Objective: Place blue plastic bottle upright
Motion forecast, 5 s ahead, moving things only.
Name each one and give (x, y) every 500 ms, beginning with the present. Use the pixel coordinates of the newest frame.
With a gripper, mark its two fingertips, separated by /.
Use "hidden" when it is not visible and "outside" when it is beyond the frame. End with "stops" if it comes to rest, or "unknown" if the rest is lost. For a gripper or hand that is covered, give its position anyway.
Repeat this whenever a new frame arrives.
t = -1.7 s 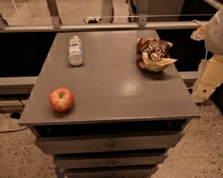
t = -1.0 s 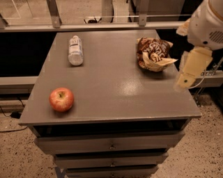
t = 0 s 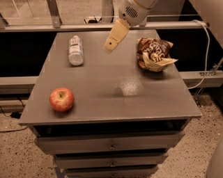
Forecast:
robot gripper: (106, 51)/(126, 17) (96, 49)/(118, 18) (86, 47)/(110, 20) (71, 40)/(102, 24) (59, 38)/(99, 29) (56, 41)/(96, 33) (55, 45)/(93, 36) (55, 48)/(91, 39) (57, 51)/(88, 42) (62, 52)/(84, 46) (67, 50)/(81, 45)

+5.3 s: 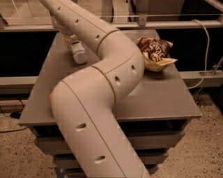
clear plastic bottle with blue label: (77, 48) (84, 38) (91, 31) (86, 43) (79, 55) (91, 51) (102, 48) (101, 47) (108, 46) (116, 45) (122, 47)
robot gripper: (68, 47)/(80, 43) (73, 36)/(88, 30) (78, 29)/(93, 21) (71, 40)/(86, 30) (65, 51)/(79, 39) (78, 47)/(92, 37) (91, 43)/(106, 35) (90, 42)/(105, 34) (98, 42)/(113, 33) (106, 42)/(123, 33) (112, 44)/(130, 36)

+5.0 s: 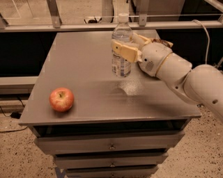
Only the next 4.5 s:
clear plastic bottle with blue label: (122, 47) (123, 54) (123, 63) (121, 70) (120, 74) (121, 74) stops
robot gripper: (112, 44)/(130, 36) (113, 51)/(132, 42) (113, 61)/(131, 51) (111, 69)/(129, 57) (110, 74)/(129, 60) (110, 76)/(130, 61) (109, 80)/(132, 59) (125, 79)/(148, 53) (140, 78)/(164, 48) (151, 77)/(174, 44)

